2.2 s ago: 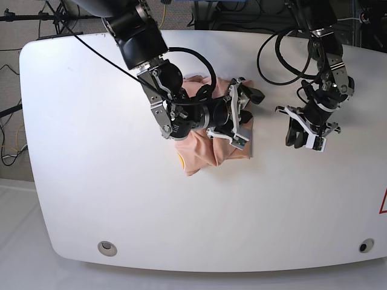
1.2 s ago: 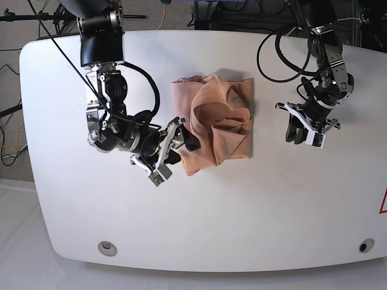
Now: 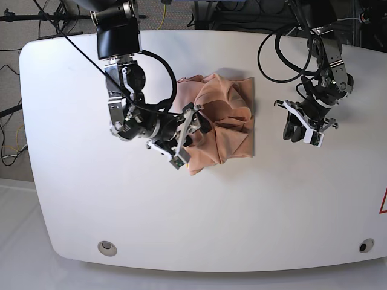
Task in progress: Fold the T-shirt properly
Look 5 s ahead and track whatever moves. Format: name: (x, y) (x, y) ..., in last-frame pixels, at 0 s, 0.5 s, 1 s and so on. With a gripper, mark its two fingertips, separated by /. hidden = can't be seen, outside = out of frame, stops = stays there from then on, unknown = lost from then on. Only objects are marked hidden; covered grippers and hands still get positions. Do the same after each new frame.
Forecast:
pink T-shirt: (216, 120) (237, 110) (241, 108) (241, 108) (241, 108) (239, 108) (237, 111) stops
robot's left gripper: (292, 140)/(286, 138) (291, 138)/(285, 136) (291, 138)/(285, 136) (291, 137)/(285, 135) (289, 123)/(283, 121) (278, 110)/(272, 108) (277, 117)/(271, 115) (273, 123)/(267, 121) (271, 123)/(266, 121) (272, 123)/(267, 121) (276, 123)/(270, 121)
robot's right gripper: (213, 128)/(197, 139) (245, 119)/(230, 132) (245, 119)/(230, 132) (245, 121)/(231, 134) (239, 123)/(225, 136) (241, 126)/(227, 139) (241, 124)/(227, 138) (238, 116)/(224, 128) (254, 118)/(241, 131) (269, 114)/(257, 127) (267, 115)/(255, 129)

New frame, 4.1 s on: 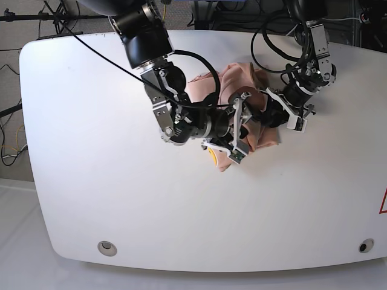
pink T-shirt: (233, 114) (234, 113) (235, 113) (235, 113) (237, 113) (239, 112) (239, 111) (240, 111) (241, 110) (246, 109) (249, 109)
robot's left gripper: (271, 123)/(266, 121) (274, 123)/(269, 121) (276, 123)/(270, 121) (275, 123)/(270, 121) (276, 123)/(270, 121) (278, 124)/(272, 122) (278, 124)/(272, 122) (277, 124)/(272, 121) (279, 124)/(273, 122) (297, 125)/(291, 123) (309, 131)/(303, 130)
robot's right gripper: (261, 118)/(248, 131) (270, 114)/(258, 127) (265, 117)/(254, 131) (256, 118)/(243, 131) (249, 117)/(237, 131) (249, 110)/(236, 123) (249, 102)/(237, 115) (256, 101)/(243, 114) (266, 105)/(253, 117) (274, 108)/(261, 121) (277, 113)/(264, 126)

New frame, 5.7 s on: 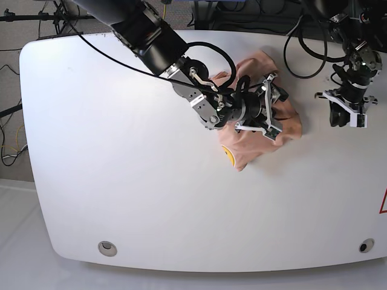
pink T-shirt: (252, 109) (252, 109) (252, 109) (252, 109) (252, 109) (252, 109) (242, 113) (230, 119) (218, 125) (205, 128) (194, 122)
robot's left gripper: (340, 126)/(334, 126) (348, 122)/(342, 122) (324, 128)/(318, 127) (305, 134)/(299, 133) (290, 109)/(283, 107) (288, 86)/(282, 84) (281, 94)/(275, 93) (265, 116)/(259, 115) (259, 131)/(254, 130) (263, 146)/(258, 145) (263, 155)/(258, 155)
robot's right gripper: (286, 97)/(275, 111) (298, 108)/(287, 123) (280, 138)/(267, 151) (242, 156)/(242, 156) (235, 178)/(235, 178) (252, 173)/(251, 173) (243, 161)/(242, 161) (214, 160)/(214, 161) (187, 161)/(187, 161) (162, 153)/(161, 153) (142, 135)/(142, 135)

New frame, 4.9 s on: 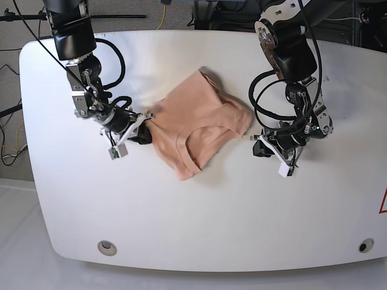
pink T-shirt: (197, 123) (183, 117) (178, 118) (178, 118) (178, 118) (181, 117) (188, 128) (198, 149) (205, 165) (203, 169) (203, 169)
robot's left gripper: (263, 154)/(258, 154) (263, 156)/(258, 155) (286, 162)/(280, 161) (290, 159)/(283, 156) (301, 144)/(295, 141) (305, 142)/(299, 139) (328, 139)/(321, 137) (340, 137)/(334, 135) (339, 133)/(333, 132) (344, 135)/(337, 133) (364, 125)/(357, 124)
robot's right gripper: (147, 139)/(147, 139) (131, 127)/(131, 127) (123, 160)/(122, 160) (135, 146)/(134, 146) (143, 109)/(142, 109) (162, 92)/(162, 92) (186, 97)/(185, 97) (205, 121)/(205, 121) (207, 141)/(206, 141) (202, 151)/(202, 151) (123, 143)/(122, 143)

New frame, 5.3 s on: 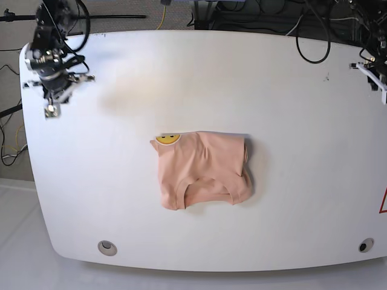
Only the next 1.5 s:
robot's left gripper: (383, 89)/(377, 88) (386, 26)/(381, 26) (331, 6)/(325, 5) (296, 6)/(290, 4)
robot's right gripper: (64, 100)/(63, 100) (17, 39)/(17, 39) outside outside

